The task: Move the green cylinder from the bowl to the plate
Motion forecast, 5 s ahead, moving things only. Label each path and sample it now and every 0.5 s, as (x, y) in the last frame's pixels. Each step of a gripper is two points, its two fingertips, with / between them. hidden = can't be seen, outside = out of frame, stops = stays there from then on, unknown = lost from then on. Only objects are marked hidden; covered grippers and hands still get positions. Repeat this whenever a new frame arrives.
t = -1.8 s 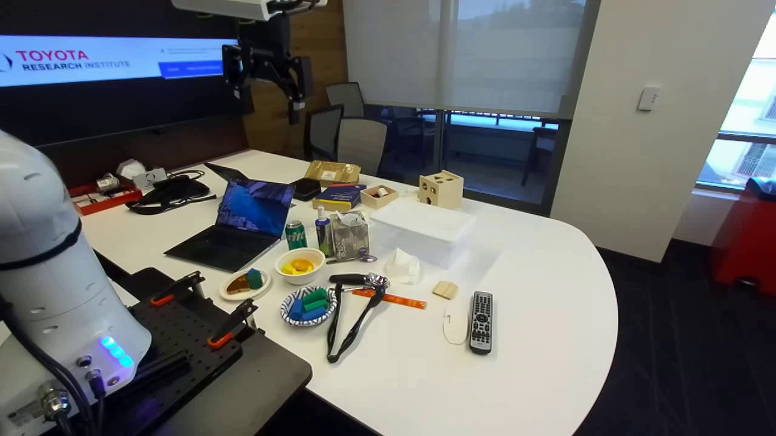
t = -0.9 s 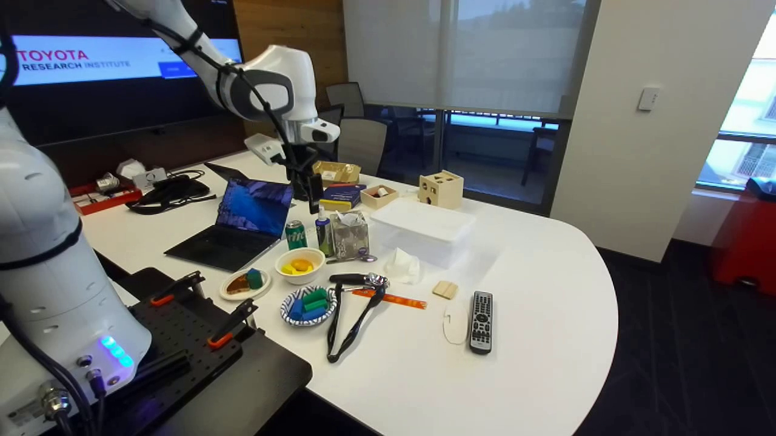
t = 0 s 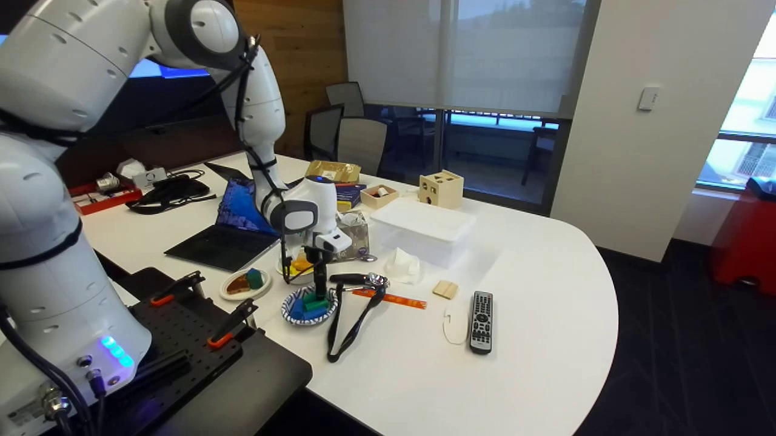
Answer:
green cylinder: (314, 296) (321, 293) (323, 292) (323, 293) (326, 292) (326, 291) (311, 281) (291, 268) (272, 256) (257, 243) (243, 230)
gripper: (322, 301)/(320, 283) (333, 298)/(333, 279) (324, 293)/(325, 273) (320, 305)/(323, 284) (322, 302)/(324, 288) (323, 297)/(324, 290) (321, 288)/(322, 280) (300, 246)/(299, 238) (268, 264)/(267, 255) (235, 269)/(235, 258) (225, 241)/(226, 229)

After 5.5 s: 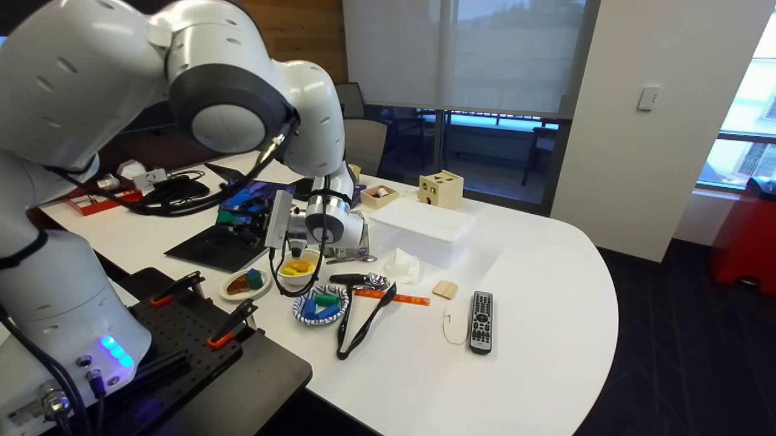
green cylinder: (229, 218) (229, 223) (222, 245) (230, 261) (235, 271) (237, 275) (240, 277) (244, 280) (242, 282) (236, 287) (233, 291)
gripper: (222, 225)/(225, 214) (223, 230)/(226, 220) (216, 249)/(219, 241) (226, 266)/(227, 259) (232, 274)/(233, 267) (231, 279)/(232, 272) (233, 284)/(235, 277) (240, 286)/(241, 279) (238, 288)/(240, 279) (241, 292)/(244, 272) (253, 284)/(255, 264)

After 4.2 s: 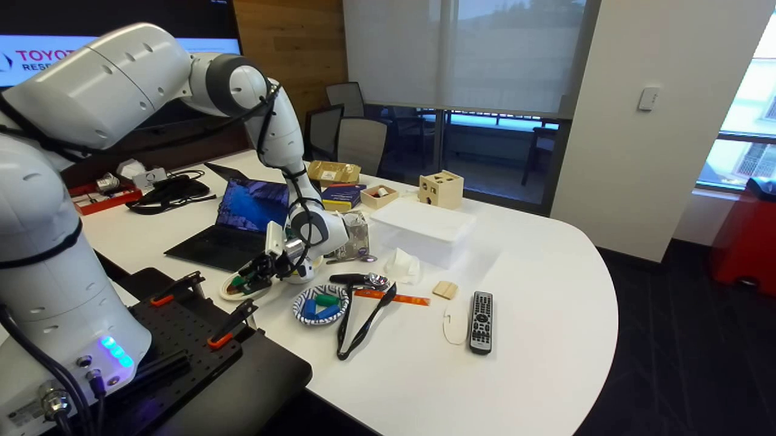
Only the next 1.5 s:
gripper: (239, 290)/(241, 276) (242, 292)/(245, 271) (264, 274)/(264, 255) (273, 244)/(269, 231)

